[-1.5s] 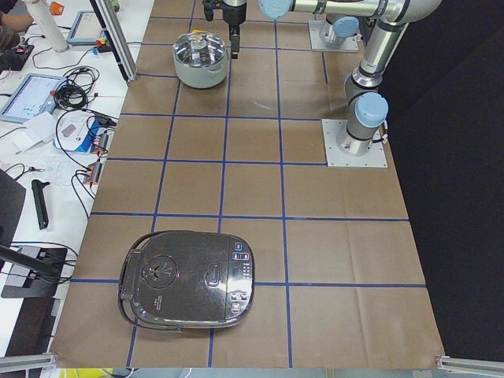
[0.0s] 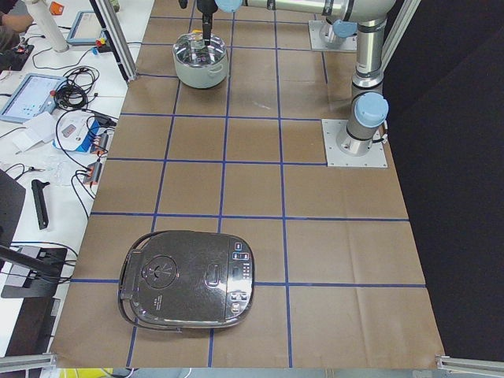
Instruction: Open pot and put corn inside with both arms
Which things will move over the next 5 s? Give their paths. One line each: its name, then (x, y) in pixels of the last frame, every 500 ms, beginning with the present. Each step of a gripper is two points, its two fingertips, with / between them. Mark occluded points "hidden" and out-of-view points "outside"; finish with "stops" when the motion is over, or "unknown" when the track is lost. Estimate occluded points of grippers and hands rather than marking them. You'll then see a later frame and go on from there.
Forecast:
glass pot lid: (200, 49) (200, 49) (200, 49) (200, 48) (198, 49) (193, 67) (195, 104) (198, 132) (198, 136) stops
yellow corn cob: (200, 35) (200, 35) (200, 35) (200, 35) (200, 35) hidden hidden (198, 26) hidden (198, 61) (198, 61)
right gripper: (207, 45)/(207, 39) (200, 43)/(200, 37) (198, 43)/(198, 38) (198, 43)/(198, 39) (196, 43)/(196, 39) (190, 59)/(190, 55) (191, 99)/(192, 94) (194, 128)/(195, 123) (197, 126)/(197, 120) (216, 100)/(216, 93) (235, 75)/(235, 68)
left gripper: outside outside outside outside outside outside outside (201, 29)/(201, 24) (201, 52)/(201, 46) (202, 64)/(202, 58) outside

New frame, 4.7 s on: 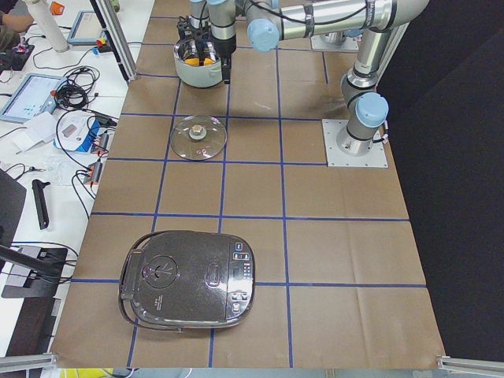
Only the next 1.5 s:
right gripper: (227, 84)/(227, 77) (240, 70)/(240, 64) (245, 64)/(245, 58) (245, 64)/(245, 58)

